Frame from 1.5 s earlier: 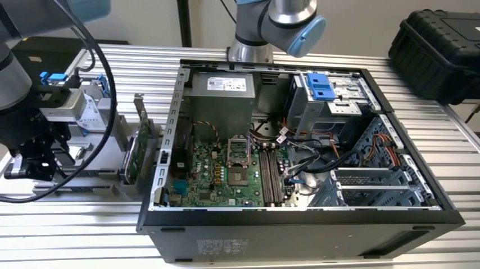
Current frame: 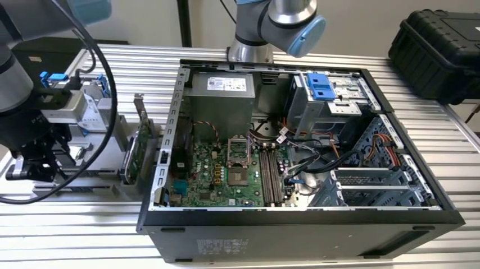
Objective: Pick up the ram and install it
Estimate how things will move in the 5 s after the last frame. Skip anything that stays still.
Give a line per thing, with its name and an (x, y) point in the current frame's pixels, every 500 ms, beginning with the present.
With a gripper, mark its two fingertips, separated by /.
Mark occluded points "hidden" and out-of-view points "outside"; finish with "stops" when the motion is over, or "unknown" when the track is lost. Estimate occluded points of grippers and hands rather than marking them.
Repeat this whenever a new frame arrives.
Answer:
gripper: (52, 192)/(69, 151) (52, 192)/(70, 151) (53, 193)/(70, 152) (53, 194)/(71, 153) (54, 194)/(71, 153) (54, 195)/(71, 154) (55, 197)/(72, 156) (55, 198)/(73, 157) (56, 199)/(73, 159) stops

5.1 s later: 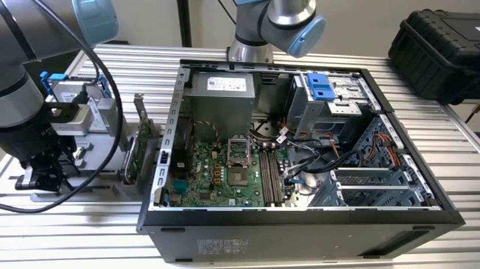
gripper: (57, 201)/(74, 161) (58, 202)/(74, 162) (58, 203)/(75, 163) (59, 204)/(76, 164) (60, 205)/(77, 165) (62, 206)/(78, 167) stops

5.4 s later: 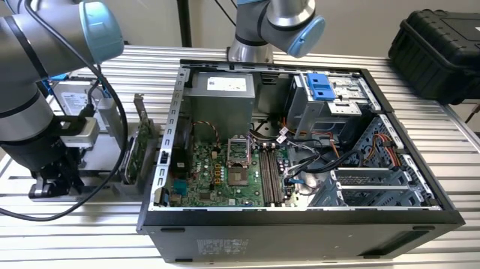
gripper: (75, 191)/(75, 191) (75, 191)/(75, 191) (75, 191)/(75, 191) (75, 191)/(75, 191) (75, 192)/(75, 192) (75, 192)/(75, 192) (75, 191)/(75, 191) (73, 189)/(73, 189) (71, 187)/(71, 187) (70, 185)/(70, 185) (68, 184)/(68, 184)

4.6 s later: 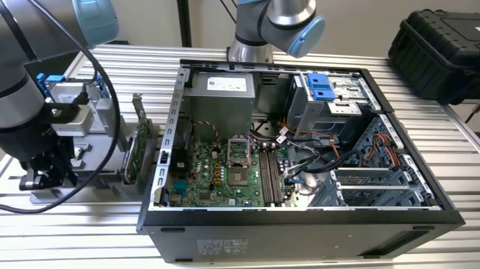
RAM stick: (67, 184) (67, 183) (66, 182) (65, 180) (64, 179) (63, 179) (63, 178) stops
gripper: (69, 185)/(69, 185) (68, 183)/(68, 183) (67, 182)/(67, 182) (66, 181)/(66, 181) (65, 180)/(65, 180) (65, 180)/(65, 180) (64, 179)/(64, 179) stops

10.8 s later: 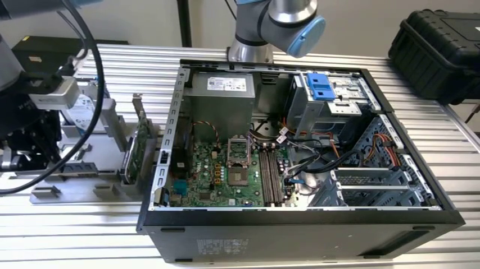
RAM stick: (55, 169) (54, 168) (53, 167) (53, 166) (52, 164) (51, 163) (49, 162) (49, 161) stops
gripper: (56, 170)/(56, 170) (55, 169)/(55, 169) (55, 168)/(55, 168) (54, 167)/(54, 167) (53, 166)/(53, 166) (52, 165)/(52, 165) (51, 164)/(51, 164) (50, 162)/(50, 162) (49, 161)/(49, 161) stops

